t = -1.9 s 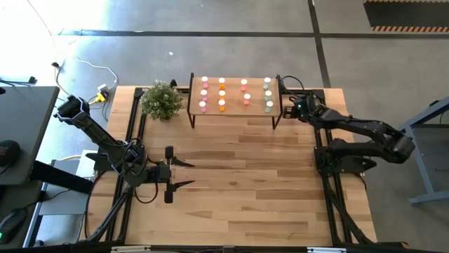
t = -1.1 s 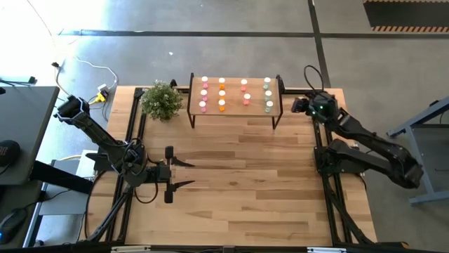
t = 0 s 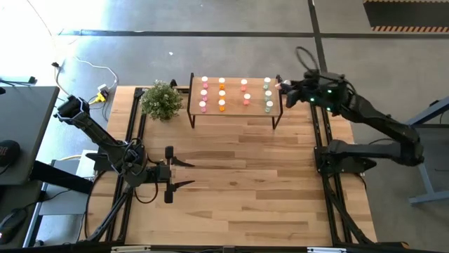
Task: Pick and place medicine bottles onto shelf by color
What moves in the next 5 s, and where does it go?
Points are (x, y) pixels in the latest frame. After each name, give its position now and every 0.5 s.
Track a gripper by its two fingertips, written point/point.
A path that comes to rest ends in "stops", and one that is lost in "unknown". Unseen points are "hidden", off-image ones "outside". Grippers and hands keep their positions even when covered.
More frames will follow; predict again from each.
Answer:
coral bottle with white cap: (282, 85) (262, 96) (250, 103) hidden hidden hidden hidden hidden (246, 107) stops
robot's right gripper: (281, 84)/(285, 82) (259, 96)/(262, 93) (248, 107)/(251, 103) (245, 109)/(249, 104) (245, 104)/(249, 100) (243, 105)/(247, 101) stops

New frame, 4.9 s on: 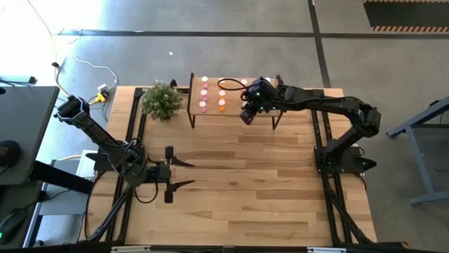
robot's left gripper: (195, 167)/(195, 181) (195, 167)/(195, 181) (195, 167)/(195, 181) (195, 167)/(195, 181) (195, 167)/(195, 180) (183, 155)/(181, 169) (181, 146)/(180, 158) stops
robot's right gripper: (241, 109)/(245, 105) (242, 108)/(245, 104) (242, 108)/(245, 104) (240, 108)/(246, 103) (242, 101)/(248, 95) (253, 113)/(256, 105) (264, 144)/(264, 134) (275, 156)/(274, 146) (281, 157)/(280, 147) stops

